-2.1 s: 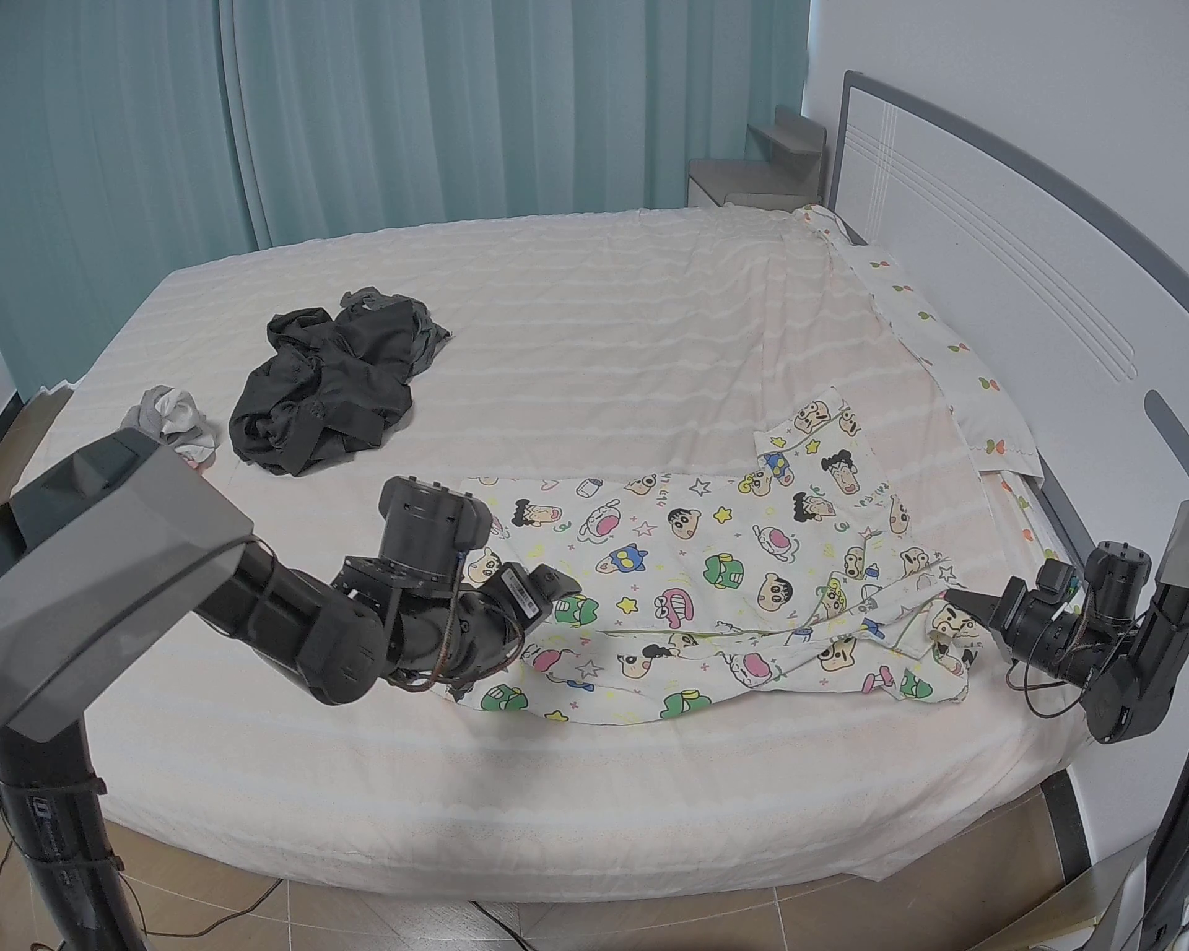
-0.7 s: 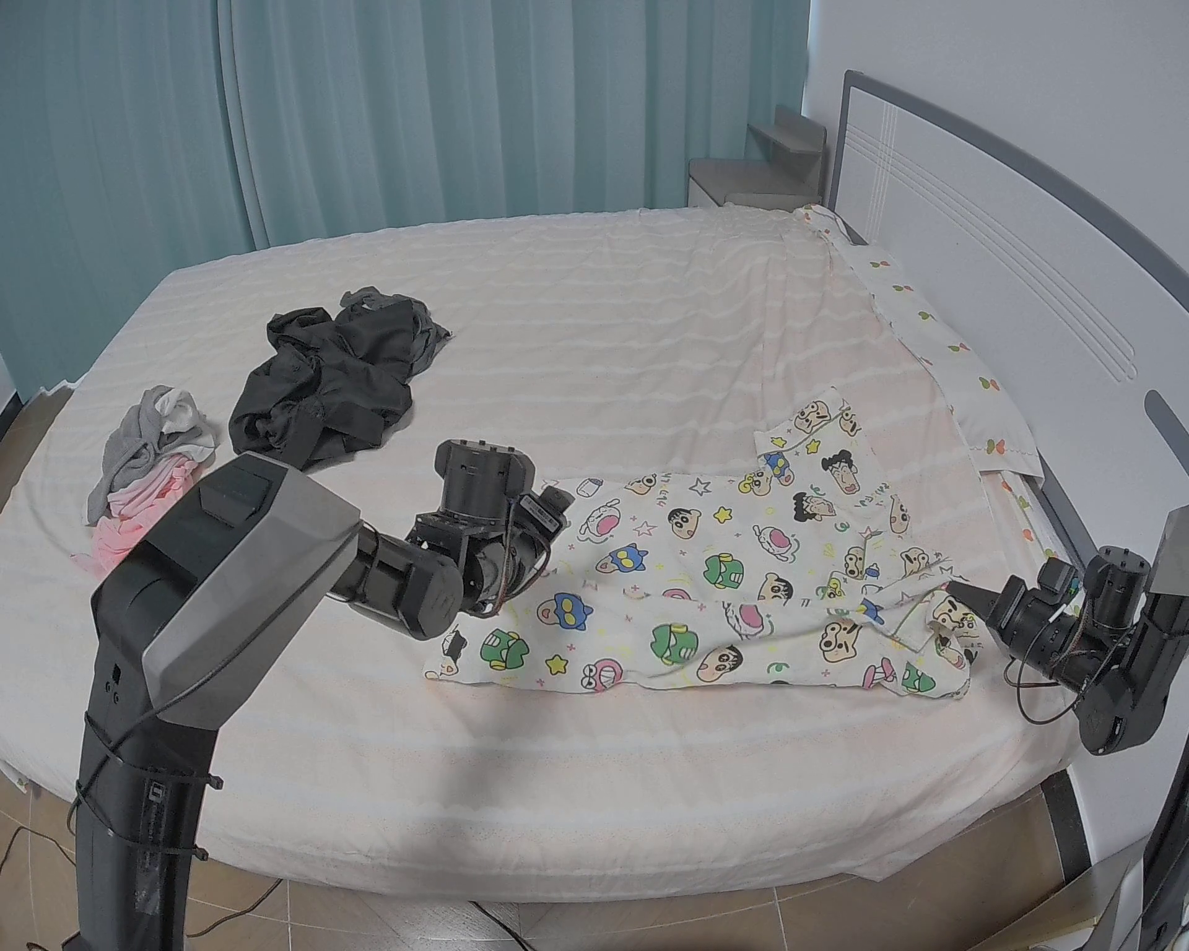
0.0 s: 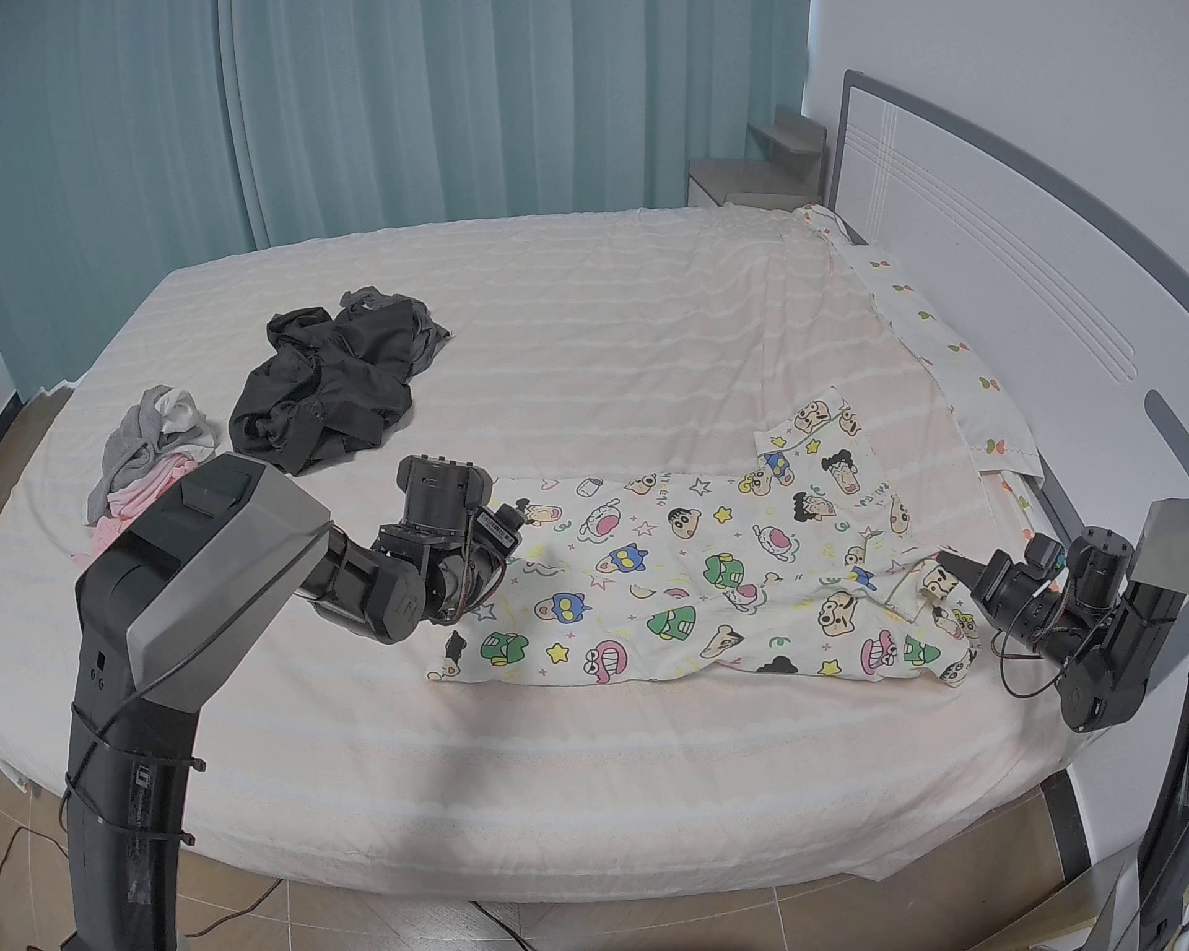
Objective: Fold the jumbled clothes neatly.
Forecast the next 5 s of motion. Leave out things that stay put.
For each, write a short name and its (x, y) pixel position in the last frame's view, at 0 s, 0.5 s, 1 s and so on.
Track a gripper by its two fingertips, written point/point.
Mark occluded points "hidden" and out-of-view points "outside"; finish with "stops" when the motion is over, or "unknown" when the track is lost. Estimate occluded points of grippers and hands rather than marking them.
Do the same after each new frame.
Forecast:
robot's left gripper: (464, 580)/(513, 515) (441, 625)/(499, 563) (424, 666)/(479, 602) (426, 705)/(470, 638) (419, 719)/(462, 653) stops
robot's right gripper: (940, 549)/(941, 551) (941, 563)/(943, 566) (938, 541)/(965, 587) (937, 520)/(956, 586) (906, 565)/(932, 627) (898, 586)/(929, 643) (881, 582)/(913, 638) (893, 618)/(894, 620) (901, 587)/(903, 590) (896, 574)/(898, 577) (879, 630)/(882, 632)

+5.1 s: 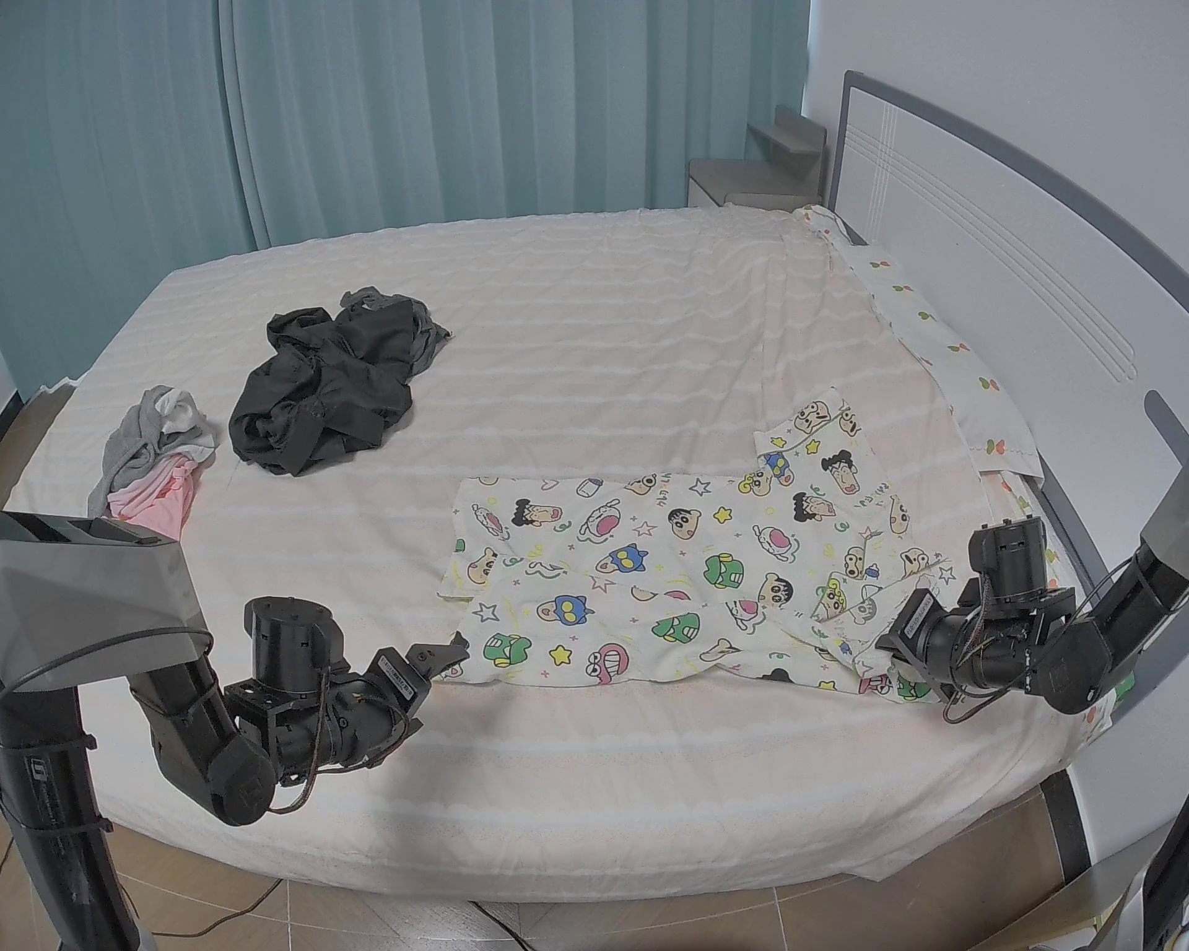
robot's right gripper: (878, 639)/(880, 642) (865, 659)/(894, 690) (892, 616)/(930, 682) (905, 589)/(923, 666) (913, 622)/(915, 633) (932, 618)/(934, 621) (933, 675)/(941, 686) (935, 618)/(976, 674) (884, 578)/(925, 636) (887, 572)/(925, 629) (913, 553)/(948, 610)

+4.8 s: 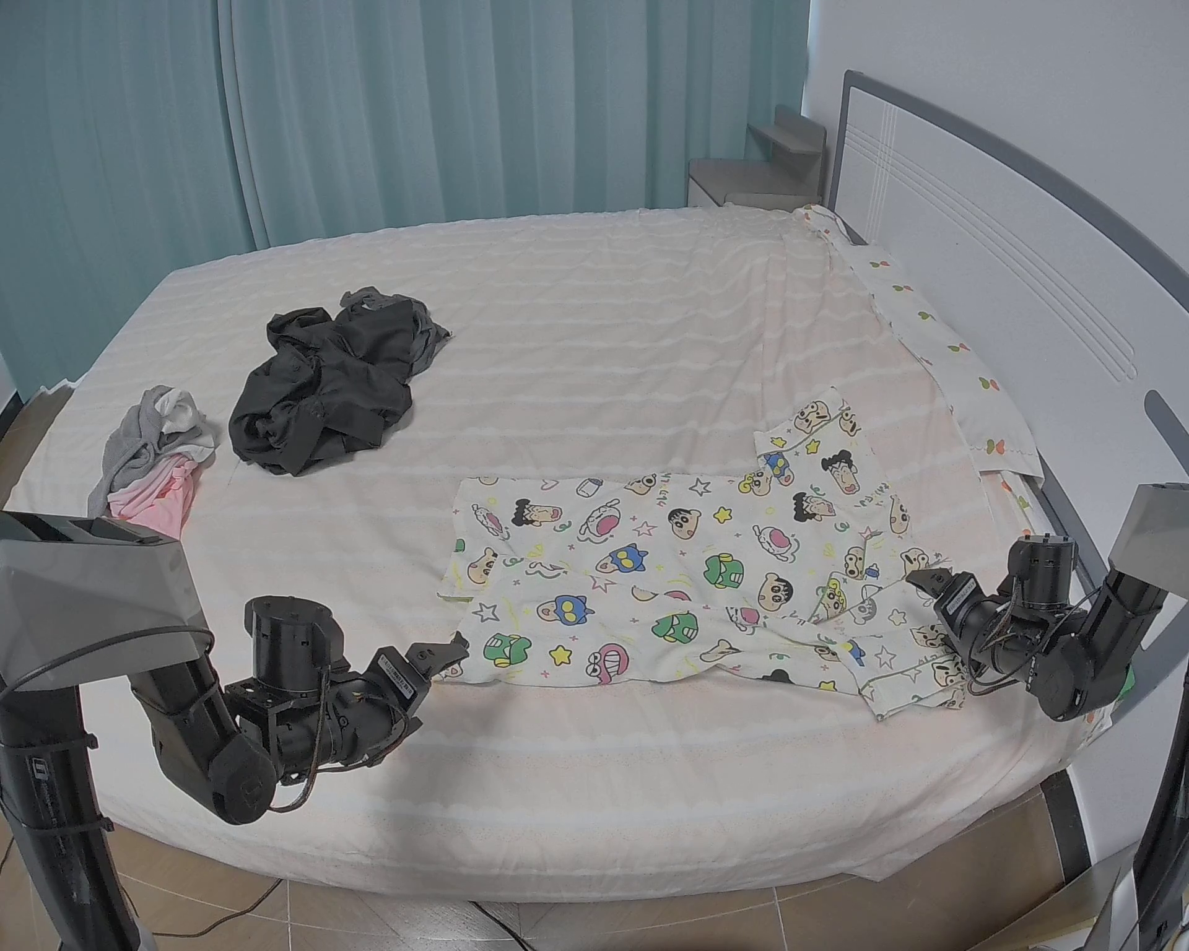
robot's left gripper: (417, 715)/(459, 650) (416, 716)/(459, 650) (415, 712)/(457, 646) (415, 706)/(455, 641) (415, 707)/(455, 642) (415, 707)/(455, 642) (425, 708)/(467, 643) (424, 703)/(466, 638) (426, 705)/(471, 641) (467, 687)/(520, 618) (474, 696)/(532, 633)
robot's right gripper: (911, 567)/(946, 625) (879, 575)/(936, 604) (822, 647)/(897, 634) (850, 633)/(863, 630) (857, 599)/(861, 598) (855, 582)/(858, 581) (854, 589)/(857, 589) (816, 602)/(865, 606) (821, 576)/(883, 605) (900, 557)/(939, 614) (915, 601)/(949, 660)

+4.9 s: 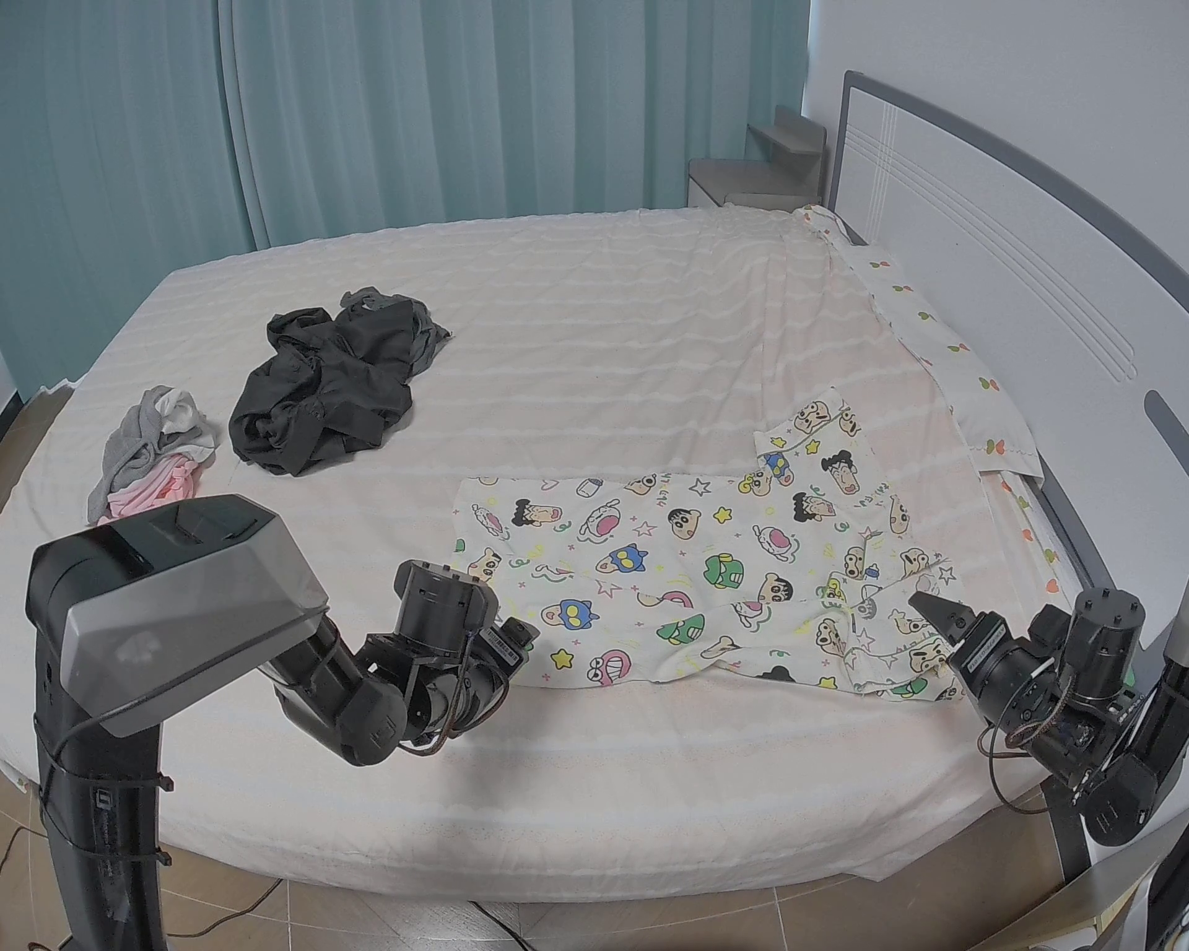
white cartoon-print pajama shirt: (719, 574) (719, 574) (717, 575) (715, 576) (713, 577) (711, 578) (707, 584) (698, 611) (692, 633) stops
robot's left gripper: (474, 696)/(530, 631) (480, 672)/(523, 628) (487, 648)/(490, 645) (476, 648)/(479, 645) (466, 649)/(469, 645) (464, 652)/(468, 649) (447, 664)/(450, 661) (430, 696)/(433, 692) (424, 726)/(430, 722) (394, 749)/(459, 690) (373, 699)/(441, 632)
robot's right gripper: (917, 595)/(951, 654) (912, 618)/(935, 687) (917, 641)/(939, 710) (904, 642)/(930, 707) (909, 639)/(930, 682) (921, 653)/(923, 656) (932, 654)/(934, 657) (940, 677)/(942, 681) (937, 703)/(940, 706) (920, 685)/(956, 737) (980, 632)/(1011, 693)

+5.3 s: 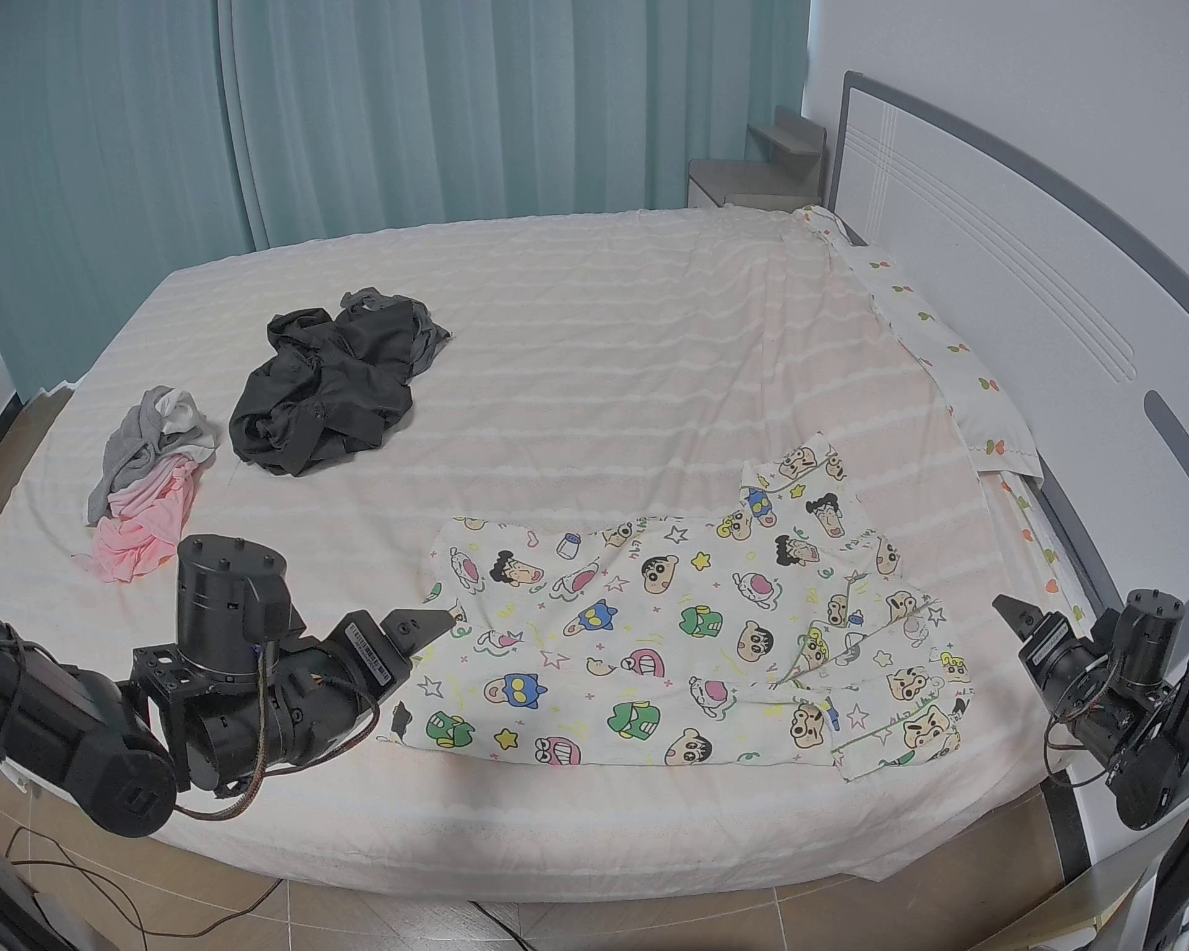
white cartoon-print pajama shirt: (691, 639) (694, 660) (697, 682) (699, 702) (700, 723) (697, 728) (635, 732) (632, 743) stops
robot's left gripper: (377, 688)/(446, 619) (383, 694)/(458, 634) (379, 697)/(456, 637) (386, 698)/(464, 638) (390, 708)/(469, 651) (397, 712)/(477, 657) (364, 699)/(452, 674) (300, 694)/(371, 710) (323, 736)/(386, 760) (354, 747)/(414, 766) (381, 762)/(384, 763)
robot's right gripper: (1000, 586)/(1033, 643) (1011, 545)/(1045, 600) (1019, 540)/(1052, 595) (1019, 540)/(1052, 594) (1017, 539)/(1051, 593) (1008, 546)/(1043, 599) (1006, 548)/(1041, 601) (968, 585)/(1011, 632) (954, 600)/(998, 646) (962, 591)/(1004, 638) (964, 590)/(1006, 636)

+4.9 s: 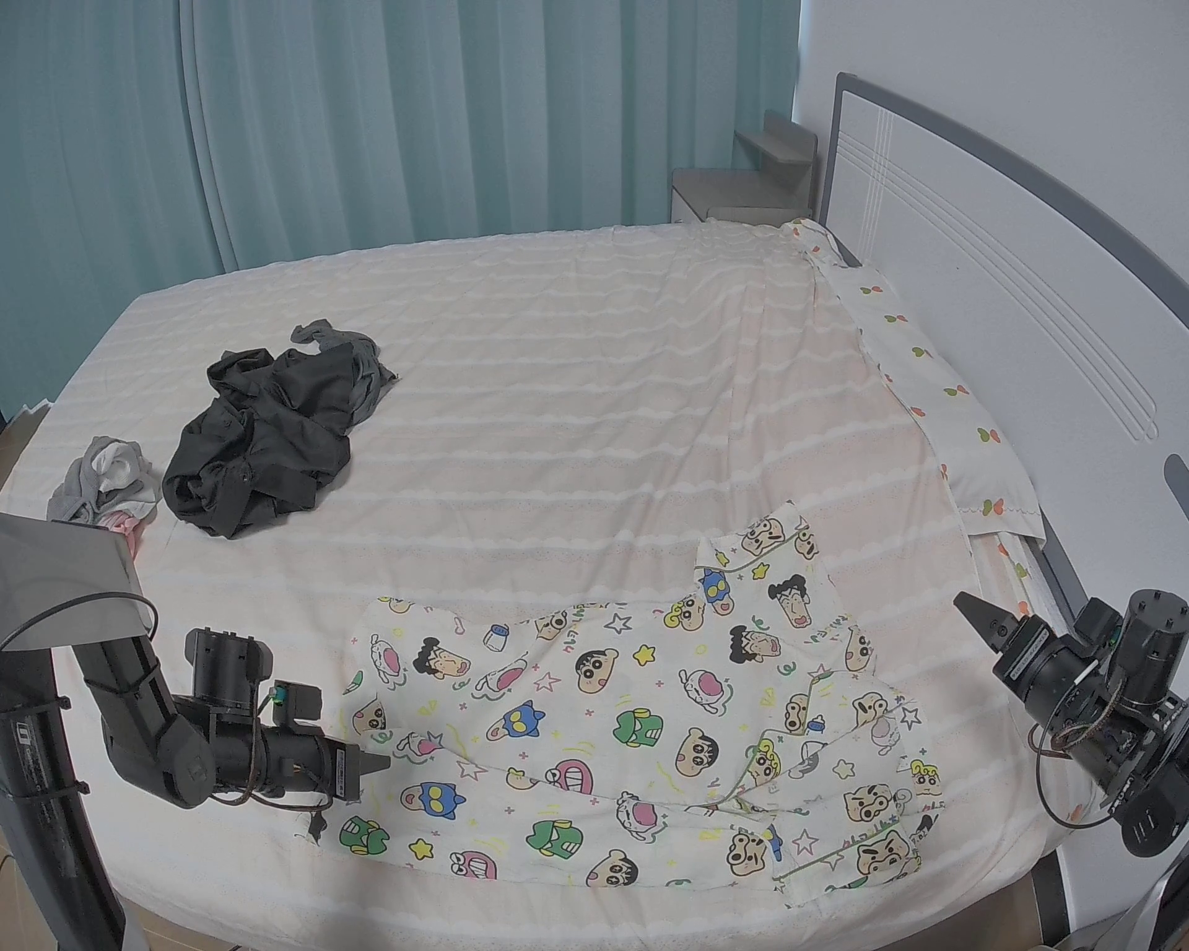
robot's left gripper: (382, 758)/(385, 759) (365, 774)/(368, 775) (348, 783)/(352, 783) (334, 800)/(337, 801) (325, 797)/(329, 797) (325, 761)/(328, 761) (298, 754)/(364, 752) (296, 642)/(360, 624) (336, 630)/(399, 614) (386, 618)/(431, 609) (402, 593)/(405, 593)
robot's right gripper: (963, 590)/(1005, 637) (964, 590)/(1006, 637) (963, 590)/(1005, 637) (962, 591)/(1004, 637) (962, 591)/(1004, 637) (962, 591)/(1004, 638) (962, 591)/(1004, 637) (961, 591)/(1003, 637) (956, 589)/(998, 636) (954, 589)/(994, 635) (926, 566)/(968, 610)

